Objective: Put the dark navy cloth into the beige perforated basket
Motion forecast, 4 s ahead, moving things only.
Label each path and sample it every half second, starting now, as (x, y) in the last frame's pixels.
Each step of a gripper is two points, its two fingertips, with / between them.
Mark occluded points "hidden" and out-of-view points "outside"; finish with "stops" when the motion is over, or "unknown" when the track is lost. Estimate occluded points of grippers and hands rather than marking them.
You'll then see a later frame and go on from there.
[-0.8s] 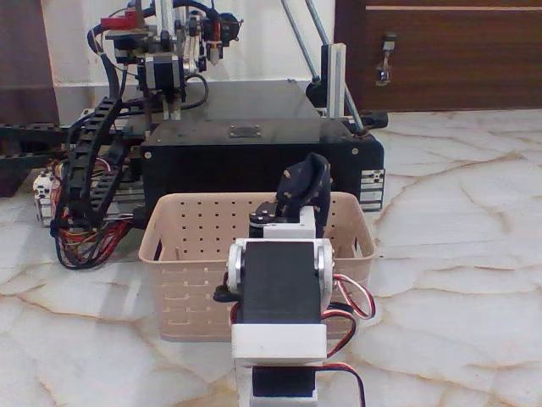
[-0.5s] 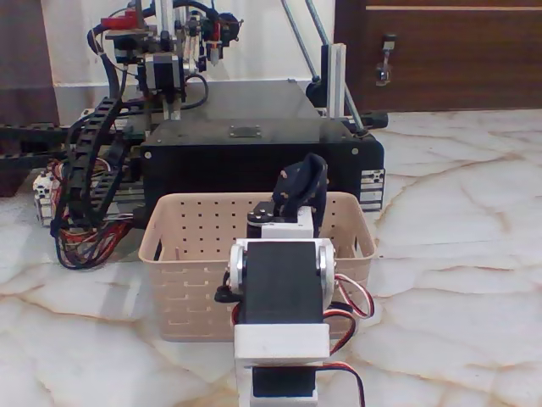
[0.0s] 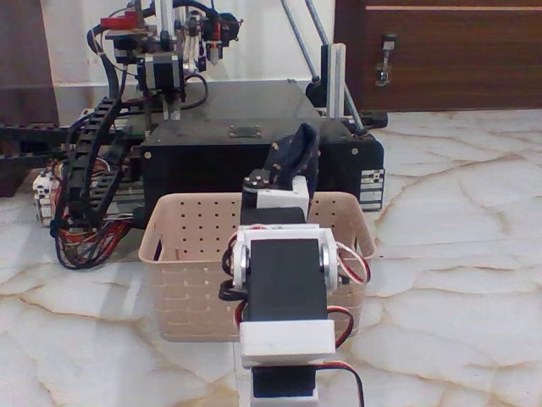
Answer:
dark navy cloth: (294, 164) (277, 72) (274, 143) (270, 215) (268, 258) stops
robot gripper: (300, 178)/(286, 180) (285, 88)/(274, 81) (282, 104)/(267, 91) (279, 120)/(259, 102) (280, 131)/(256, 111) (296, 153)/(280, 136) (301, 188)/(288, 178) (298, 201)/(285, 201) (294, 208)/(280, 215)

